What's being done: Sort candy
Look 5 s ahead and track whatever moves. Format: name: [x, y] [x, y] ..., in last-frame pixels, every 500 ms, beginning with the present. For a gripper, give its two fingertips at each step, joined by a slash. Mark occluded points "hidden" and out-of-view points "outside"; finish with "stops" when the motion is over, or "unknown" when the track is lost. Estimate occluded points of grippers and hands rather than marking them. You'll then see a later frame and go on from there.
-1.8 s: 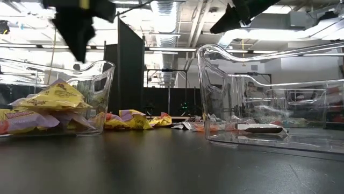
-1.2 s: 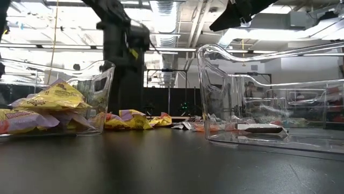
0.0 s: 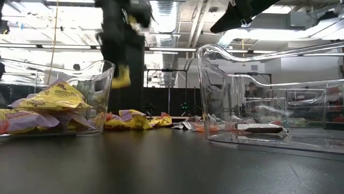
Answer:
yellow candy packet: [119, 79] [60, 22] [36, 64] [16, 97] [16, 97] [16, 97] [16, 97] [16, 97] [16, 97] [11, 99] [11, 99]
yellow candy packet: [143, 122] [143, 122] [143, 122] [143, 122] [143, 122] [142, 119] [139, 113] [129, 49] [76, 10] [49, 101] [49, 101]
robot's left gripper: [111, 75]/[111, 75] [52, 24]/[51, 23] [20, 55]/outside [100, 60]/[93, 60] [142, 87]/[144, 83] [147, 125]/[147, 126] [141, 119]/[140, 119] [139, 50]/[139, 49] [84, 17]/[82, 14] [75, 50]/[63, 47] [130, 49]/[130, 48]
robot's right gripper: [211, 30]/[214, 31] [211, 31]/[214, 31] [211, 30]/[214, 32] [211, 31]/[215, 32] [212, 33]/[215, 34] [212, 33]/[215, 34] [212, 33]/[215, 33] [212, 33]/[215, 33] [212, 32]/[215, 33] [212, 33]/[216, 34] [217, 54]/[220, 56]

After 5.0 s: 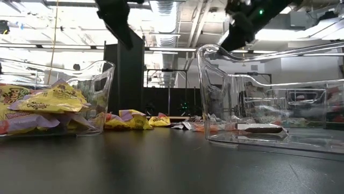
orange wrapped candy: [198, 122] [198, 122] [198, 122] [197, 113] [195, 99] [214, 86] [260, 83] [276, 123] stops
teal wrapped candy: [225, 121] [225, 121] [225, 121] [225, 121] [225, 121] [225, 121] [225, 121] [225, 121] [225, 121] [225, 121] [224, 104]
red wrapped candy: [228, 123] [228, 123] [228, 123] [228, 123] [228, 123] [228, 123] [228, 123] [228, 123] [228, 123] [228, 123] [228, 107]
robot's left gripper: [130, 49]/[130, 48] [146, 47]/[147, 44] [137, 45]/[137, 41] [127, 43]/[127, 38] [124, 42]/[123, 38] [123, 44]/[123, 40] [122, 47]/[122, 44] stops
robot's right gripper: [217, 54]/[220, 56] [204, 90]/[204, 91] [193, 114]/[194, 114] [196, 120]/[197, 120] [195, 116]/[195, 116] [216, 69]/[216, 69] [265, 80]/[266, 80] [253, 84]/[262, 81] [228, 102]/[228, 102] [231, 129]/[230, 128] [225, 117]/[225, 117]

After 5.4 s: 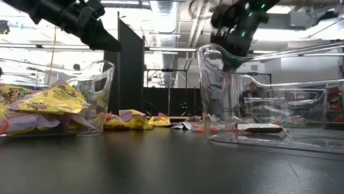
teal wrapped candy: [223, 72] [216, 57] [207, 51] [202, 46] [234, 61] [261, 94] [270, 120] stops
red wrapped candy: [228, 77] [222, 68] [205, 96] [196, 115] stops
robot's left gripper: [121, 49]/[121, 46] [122, 49]/[121, 46] [129, 49]/[127, 45] [151, 60]/[151, 57] [150, 62]/[150, 59] [150, 62]/[150, 59] [148, 68]/[147, 65] [145, 74]/[145, 71] [163, 106]/[165, 105] [158, 125]/[159, 126] [158, 125]/[158, 125]
robot's right gripper: [221, 79]/[221, 79] [212, 65]/[212, 65] [207, 64]/[207, 64] [202, 55]/[202, 55] [227, 71]/[227, 71] [268, 72]/[270, 71] [251, 73]/[259, 71] [227, 58]/[230, 60] [223, 53]/[224, 55] stops

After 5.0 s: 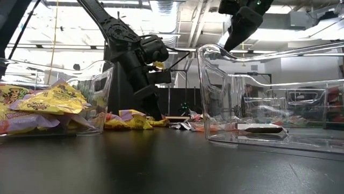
yellow candy packet: [11, 99] [11, 99] [11, 99] [11, 99] [11, 100] [11, 101] [10, 101] [9, 101] [8, 104] [9, 108] [11, 110]
yellow candy packet: [49, 102] [49, 102] [49, 102] [50, 102] [51, 103] [52, 104] [52, 104] [51, 104] [51, 104] [56, 105] [60, 105]
yellow candy packet: [157, 121] [115, 82] [73, 44] [35, 48] [35, 83] [35, 102] hidden hidden hidden hidden hidden
yellow candy packet: [135, 120] [135, 120] [135, 120] [135, 120] [135, 120] [135, 120] [135, 120] [135, 120] [136, 120] [141, 116] [119, 89]
robot's left gripper: [158, 124]/[158, 124] [165, 79]/[165, 79] outside [37, 60]/[30, 57] [46, 76]/[13, 69] [79, 70]/[59, 64] [130, 60]/[121, 55] [141, 101]/[130, 96] [139, 121]/[128, 118] [134, 119]/[134, 119] [150, 63]/[150, 63]
robot's right gripper: [224, 53]/[222, 54] [224, 53]/[222, 54] [223, 52]/[222, 53] [222, 52]/[221, 53] [222, 52]/[221, 53] [220, 50]/[220, 52] [211, 61]/[208, 64] [203, 73]/[201, 74] [202, 70]/[200, 71] [202, 66]/[200, 67] [198, 52]/[197, 54]

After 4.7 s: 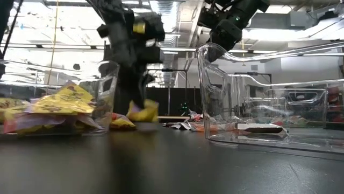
yellow candy packet: [11, 109] [11, 112] [11, 114] [11, 115] [11, 115] [11, 115] [11, 115] [11, 115] [9, 115] [6, 115] [4, 116]
yellow candy packet: [59, 105] [60, 105] [61, 106] [61, 106] [61, 106] [61, 106] [61, 106] [61, 106] [59, 106] [54, 105] [50, 105]
yellow candy packet: [143, 113] [102, 73] [60, 68] [32, 98] [32, 98] [32, 98] [32, 98] [32, 98] [30, 98] [27, 97] [24, 96]
robot's left gripper: [143, 106]/[143, 106] [111, 52]/[111, 52] [54, 74]/[42, 67] [75, 71]/[57, 64] [84, 70]/[69, 65] [94, 64]/[80, 59] [106, 56]/[93, 50] [126, 47]/[122, 47] [128, 71]/[127, 70] [125, 110]/[124, 109] [113, 115]/[109, 106]
robot's right gripper: [201, 65]/[200, 66] [202, 44]/[200, 47] [210, 56]/[209, 58] [220, 107]/[216, 105] [224, 127]/[221, 124] [220, 126]/[220, 126] [217, 109]/[217, 109] [240, 59]/[240, 59] [278, 66]/[278, 66] [273, 75]/[279, 70] [265, 75]/[272, 69]

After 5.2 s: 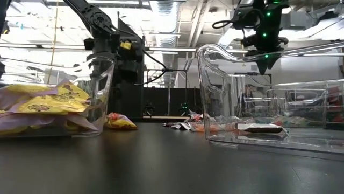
yellow candy packet: [48, 105] [33, 104] [26, 103] [23, 103] stops
yellow candy packet: [23, 96] [14, 94] [10, 93] [7, 93] [5, 95] stops
yellow candy packet with red edge: [119, 122] [119, 122] [119, 122] [119, 122] [119, 122] [119, 122] [119, 122] [120, 122] [124, 122] [136, 123] [136, 123]
clear plastic bin: [55, 98] [50, 96] [48, 94] stops
robot's left gripper: [110, 115]/[106, 107] [115, 117]/[107, 113] [120, 116]/[109, 111] [123, 115]/[111, 112] [127, 115]/[118, 114] [133, 112]/[131, 108] [127, 114]/[131, 110] [113, 126]/[116, 123] [131, 112]/[131, 110] [136, 106]/[134, 105] [135, 124]/[131, 127]
robot's right gripper: [262, 75]/[270, 69] [258, 73]/[265, 68] [256, 73]/[263, 67] [256, 73]/[263, 67] [256, 73]/[263, 67] [256, 73]/[263, 67] [256, 73]/[262, 67] [251, 72]/[258, 66] stops

